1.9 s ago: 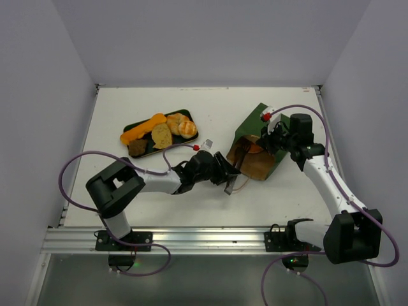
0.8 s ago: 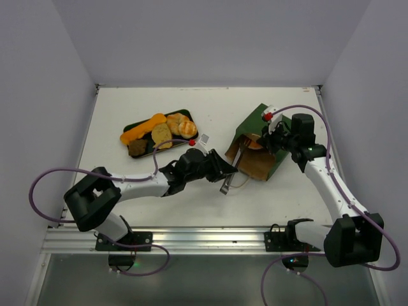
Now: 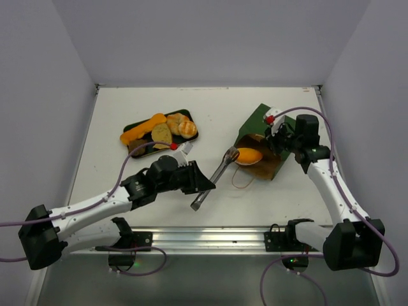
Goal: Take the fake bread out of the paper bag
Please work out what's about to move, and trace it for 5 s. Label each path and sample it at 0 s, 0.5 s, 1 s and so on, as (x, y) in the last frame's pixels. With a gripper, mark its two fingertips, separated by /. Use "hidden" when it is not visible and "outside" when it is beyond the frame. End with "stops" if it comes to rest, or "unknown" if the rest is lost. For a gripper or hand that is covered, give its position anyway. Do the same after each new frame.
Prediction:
orange oval bread roll: (247, 156) (235, 167) (216, 160) (193, 134) (170, 117) (151, 120) (141, 129) (141, 132) (142, 132) stops
metal tongs: (215, 179) (199, 189) (181, 186) (167, 160) (154, 143) (141, 146) (135, 154) (136, 156) (138, 156) (140, 157) (141, 158)
robot's left gripper: (211, 186)/(215, 186) (193, 199)/(197, 199) (176, 194)/(180, 195) (172, 171)/(177, 171) (155, 150)/(159, 147) (141, 153)/(144, 149) (137, 161)/(139, 157) (138, 166)/(140, 162) (140, 160)/(141, 155) (142, 163)/(144, 158) (143, 163)/(145, 159)
robot's right gripper: (261, 141)/(262, 140) (268, 141)/(269, 141) (269, 146)/(270, 145) (268, 145)/(269, 145) stops

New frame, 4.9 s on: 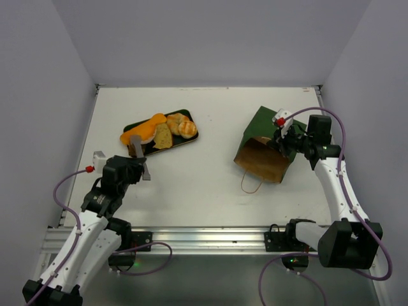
orange oval bread roll: (144, 133) (145, 134) (146, 134) (146, 135) (147, 136) (148, 137) (149, 138) (150, 139) stops
metal tongs: (141, 157) (142, 158) (143, 158) (144, 158) (145, 159) (146, 161) (147, 161) (146, 162) (146, 164) stops
robot's left gripper: (143, 163)/(144, 159) (144, 164)/(145, 159) (145, 165)/(147, 158) (146, 166)/(147, 158) (147, 167)/(148, 160) (149, 169)/(150, 162) (149, 170)/(150, 161) (149, 170)/(150, 162) (148, 172)/(149, 164) (148, 174)/(149, 166) (147, 176)/(148, 167)

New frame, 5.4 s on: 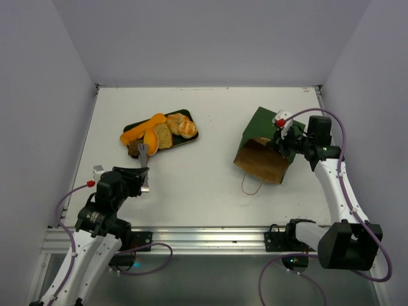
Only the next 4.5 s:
green paper bag: (267, 146) (267, 146) (267, 146) (266, 149) (270, 140) (272, 120) (271, 112) stops
metal tongs: (144, 168) (143, 170) (145, 172) (155, 162) (181, 165) (207, 172) stops
robot's left gripper: (146, 177)/(147, 168) (146, 179)/(146, 171) (146, 179)/(146, 174) (158, 168)/(159, 166) (180, 173)/(182, 173) (202, 175)/(205, 177) (196, 173)/(210, 181) (196, 160)/(216, 170) (181, 157)/(202, 164) (165, 161)/(187, 166)
robot's right gripper: (267, 144)/(267, 143) (267, 144)/(267, 143) (267, 144)/(267, 143) (269, 140)/(270, 140) (275, 121)/(275, 121) (289, 97)/(290, 97) (285, 90)/(286, 90) (285, 94)/(293, 98) (301, 85)/(326, 90) (312, 119)/(341, 122)

